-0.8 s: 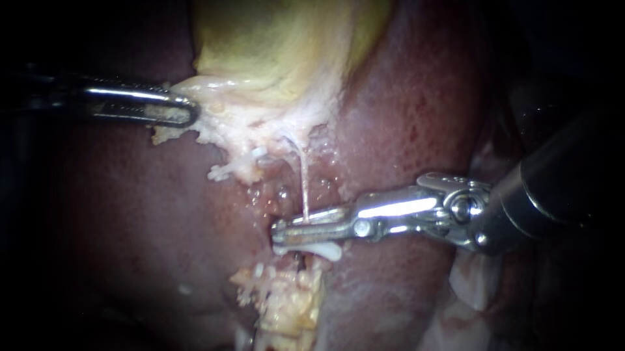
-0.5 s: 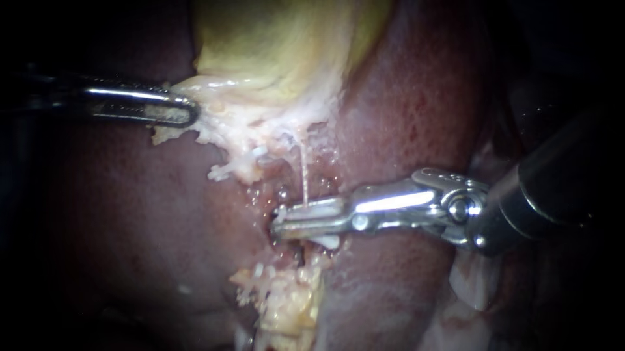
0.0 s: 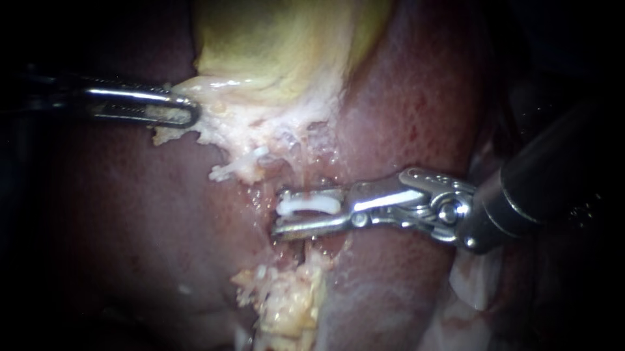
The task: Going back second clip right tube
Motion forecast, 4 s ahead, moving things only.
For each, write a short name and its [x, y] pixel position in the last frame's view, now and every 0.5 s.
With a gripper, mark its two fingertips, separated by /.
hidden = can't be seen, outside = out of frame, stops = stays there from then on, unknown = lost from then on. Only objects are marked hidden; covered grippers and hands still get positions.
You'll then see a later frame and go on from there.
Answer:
white surgical clip: [309, 207] [305, 208] [305, 214] [310, 221] [327, 225] [296, 220] [298, 220] [304, 220] [310, 220]
thin tissue tube: [304, 193] [301, 195] [302, 196] [307, 196] [322, 196] [298, 197] [298, 197] [305, 197] [313, 197]
left gripper: [199, 112]/[196, 119] [199, 113]/[196, 120] [198, 114]/[195, 120] [196, 114]/[193, 121] [193, 115]/[190, 122] [193, 116]/[190, 123] [192, 116]/[189, 123] [207, 119]/[205, 126] [223, 122]/[220, 130]
right gripper: [279, 193]/[273, 233] [284, 184]/[276, 222] [298, 189]/[285, 224] [313, 193]/[297, 229] [331, 197]/[318, 240] [321, 193]/[313, 237] [342, 182]/[344, 242] [357, 175]/[361, 237] [373, 167]/[377, 232]

